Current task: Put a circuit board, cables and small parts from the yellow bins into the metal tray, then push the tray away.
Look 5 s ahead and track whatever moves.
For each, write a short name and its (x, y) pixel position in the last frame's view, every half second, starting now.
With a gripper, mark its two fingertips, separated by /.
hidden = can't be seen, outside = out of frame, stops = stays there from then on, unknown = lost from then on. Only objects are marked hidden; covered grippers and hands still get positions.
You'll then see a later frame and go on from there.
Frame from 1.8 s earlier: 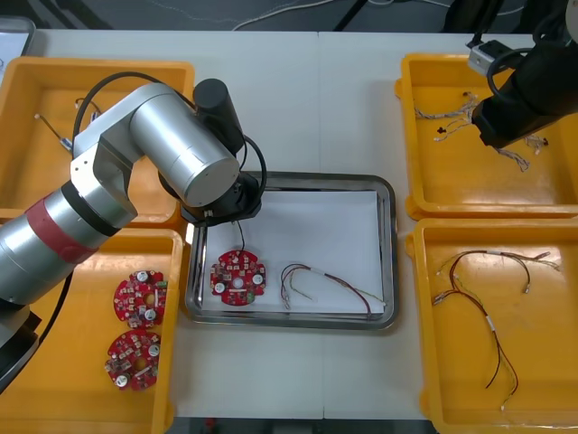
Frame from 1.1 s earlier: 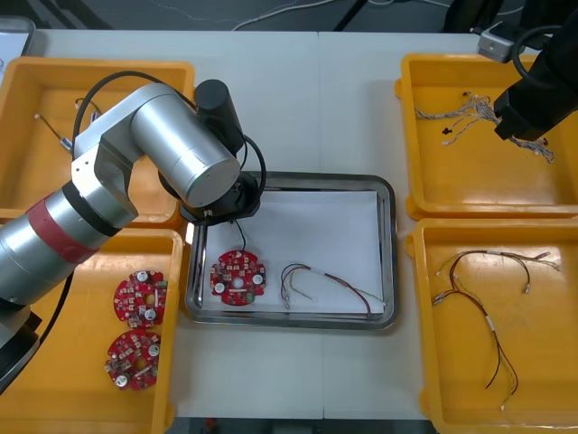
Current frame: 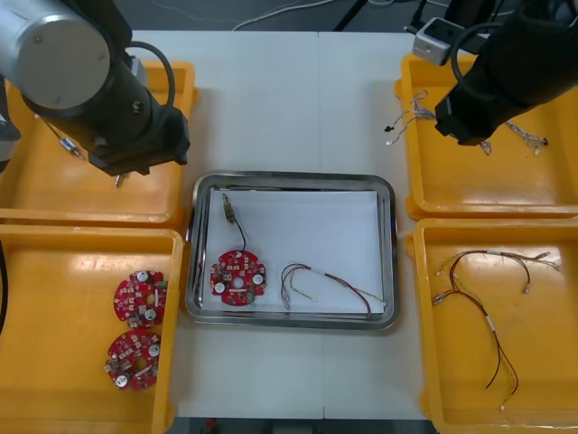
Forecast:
gray twisted cable: (438, 122) (374, 164) (333, 209) (327, 223) stops
robot's left gripper: (182, 161)/(150, 170) (136, 150)/(103, 156) (102, 125)/(70, 132) (99, 114)/(68, 122) (99, 130)/(68, 128) (125, 141)/(98, 141) (135, 156)/(110, 156) (133, 163)/(108, 162) (133, 168)/(123, 167) (133, 168)/(126, 168) (118, 171)/(111, 169)
robot's right gripper: (439, 131)/(439, 131) (368, 169)/(368, 168) (324, 217)/(324, 216) (328, 232)/(329, 228) (330, 239)/(338, 213) (348, 214)/(362, 190) (395, 185)/(421, 170) (453, 178)/(486, 174) (523, 208)/(560, 212) (554, 233)/outside (556, 256)/outside

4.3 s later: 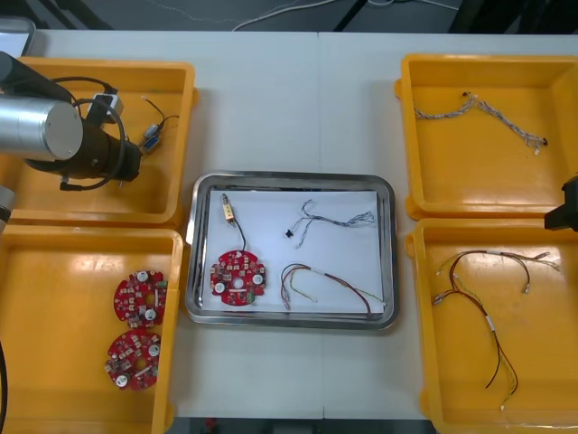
small silver solenoid with wire: (124, 165) (121, 163) (142, 168) (163, 174) (183, 179) (215, 179) hidden hidden hidden hidden (252, 207)
robot's left gripper: (131, 168)/(124, 167) (130, 167)/(123, 165) (108, 174)/(99, 172) (141, 155)/(132, 156) (191, 183)/(181, 185) (221, 183)/(212, 184) (248, 191)/(240, 192) (261, 203)/(253, 204) (257, 206)/(249, 207) (271, 202)/(243, 205) (242, 175)/(210, 182)
robot's right gripper: (547, 226)/outside (555, 243)/outside (558, 261)/outside (558, 262)/outside (558, 262)/outside (558, 262)/outside (558, 262)/outside (558, 263)/outside (558, 263)/outside (557, 263)/outside (541, 265)/(576, 265)

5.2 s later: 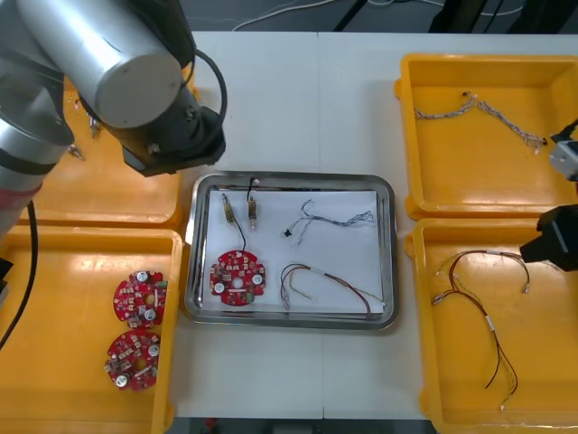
gray twisted cable: (329, 222) (329, 222) (329, 222) (329, 222) (329, 222) (329, 222) (329, 222) (329, 227) (327, 219) (327, 191) (328, 161)
small brass-colored solenoid with wire: (230, 216) (230, 216) (230, 216) (230, 216) (230, 216) (230, 216) (230, 216) (230, 220) (229, 213) (232, 187) (236, 157)
small silver solenoid with wire: (252, 207) (252, 207) (252, 207) (252, 207) (252, 207) (252, 207) (252, 207) (252, 211) (251, 205) (253, 178) (256, 148)
metal tray lined with white paper: (291, 250) (291, 250) (291, 250) (291, 250) (291, 250) (291, 250) (291, 250) (291, 255) (289, 246) (290, 217) (291, 183)
round red circuit board: (238, 278) (238, 278) (238, 278) (238, 278) (238, 278) (238, 278) (238, 278) (237, 282) (236, 274) (239, 244) (242, 210)
red, black and yellow cable: (327, 287) (327, 287) (327, 287) (327, 287) (327, 287) (327, 287) (327, 287) (326, 292) (325, 284) (326, 252) (327, 217)
robot's left gripper: (209, 161)/(175, 169) (121, 160)/(87, 162) (63, 188)/(28, 192) (45, 202)/(9, 205) stops
robot's right gripper: (521, 257)/(554, 253) (446, 268)/(471, 248) (368, 288)/(384, 259) (312, 311)/(320, 277) (298, 331)/(301, 298) (292, 345)/(294, 313) (289, 345)/(291, 313) (288, 338)/(289, 321) (286, 327)/(286, 318) (288, 292)/(288, 284) (292, 251)/(292, 244)

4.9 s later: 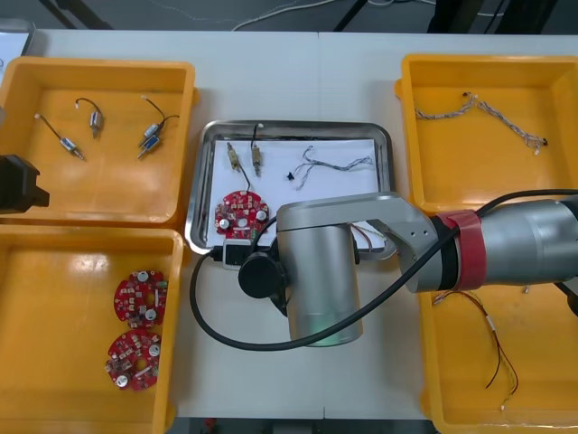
gray twisted cable: (328, 165) (331, 141) (331, 114) (330, 96) (329, 79) stops
small brass-colored solenoid with wire: (236, 163) (239, 136) (243, 110) (243, 94) (243, 78) stops
small silver solenoid with wire: (256, 154) (259, 128) (263, 103) (262, 86) (262, 70) stops
metal tray lined with white paper: (291, 189) (293, 161) (296, 134) (297, 116) (298, 98) stops
round red circuit board: (242, 216) (244, 186) (249, 159) (251, 142) (252, 124) stops
red, black and yellow cable: (327, 223) (328, 193) (331, 164) (331, 145) (331, 127) stops
robot's right gripper: (292, 258)/(292, 251) (293, 225)/(293, 218) (298, 194)/(299, 187) (299, 169)/(299, 162) (300, 153)/(300, 147) (301, 168)/(300, 140) (310, 172)/(312, 142) (349, 177)/(367, 149) (429, 199)/(460, 183) (504, 219)/(540, 216) (540, 243)/outside

